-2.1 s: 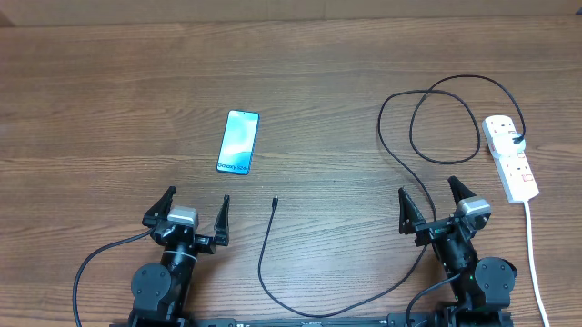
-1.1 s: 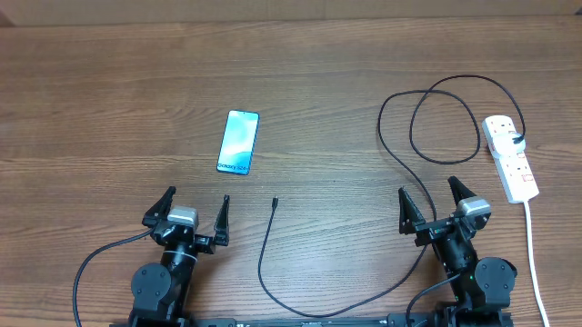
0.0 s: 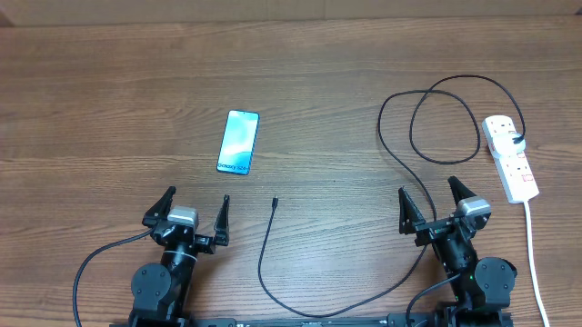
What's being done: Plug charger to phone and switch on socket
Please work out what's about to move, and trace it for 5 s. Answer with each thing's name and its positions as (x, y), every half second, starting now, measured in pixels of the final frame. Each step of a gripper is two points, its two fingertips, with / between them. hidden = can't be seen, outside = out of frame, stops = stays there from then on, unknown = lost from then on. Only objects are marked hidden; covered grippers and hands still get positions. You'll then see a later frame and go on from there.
robot's left gripper: (174, 189)/(223, 197) (174, 189)/(223, 197) (174, 189)/(223, 197) (174, 189)/(223, 197) (174, 189)/(223, 197) (174, 189)/(223, 197) (175, 189)/(223, 197) (164, 185)/(217, 196) (157, 135)/(216, 149) (182, 102)/(234, 106) (233, 122)/(233, 122)

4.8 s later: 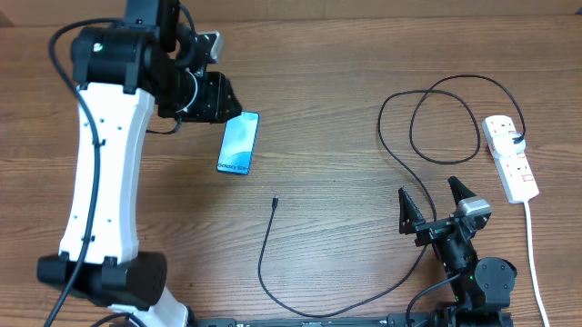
robot's left gripper: (222, 113)/(233, 113) (242, 130)/(242, 130) (264, 137)/(264, 137) (254, 133)/(257, 133) (248, 148)/(259, 147) (230, 144)/(269, 142) (227, 135)/(266, 136) (226, 131)/(265, 135) (224, 130)/(262, 134) (220, 130)/(259, 136) (219, 133)/(258, 139)

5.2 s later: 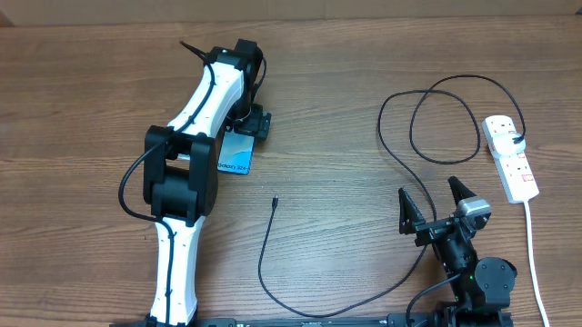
blue-screen smartphone: (238, 143) (238, 143) (238, 143) (246, 145) (259, 149) stops
robot's left gripper: (219, 134)/(258, 140) (223, 142)/(261, 145) (224, 143)/(262, 146) (232, 146)/(269, 147) (246, 151)/(283, 149) (246, 151)/(284, 146) (244, 150)/(283, 145) (244, 149)/(279, 145) (241, 149)/(280, 145) (246, 148)/(274, 146) (246, 148)/(273, 146)

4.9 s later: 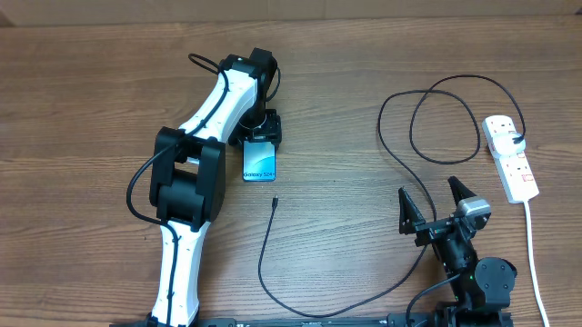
blue-screen smartphone: (259, 149) (259, 149) (259, 149) (259, 149) (259, 149) (261, 151) (271, 159) (281, 165) (285, 167) (287, 166) (282, 166)
robot's left gripper: (246, 148)/(273, 146) (246, 148)/(273, 146) (246, 148)/(273, 146) (246, 148)/(273, 146) (246, 148)/(273, 146) (248, 148)/(271, 146) (251, 156)/(274, 154) (272, 166)/(294, 160) (275, 167)/(296, 160) (273, 167)/(293, 161) (271, 166)/(300, 157)
robot's right gripper: (403, 190)/(449, 179) (403, 190)/(449, 179) (403, 190)/(449, 179) (404, 190)/(445, 181) (409, 133)/(451, 130) (372, 147)/(401, 161) (357, 150)/(386, 163) (324, 151)/(355, 159) (293, 170)/(315, 173) (288, 174)/(301, 175) (290, 170)/(295, 171)

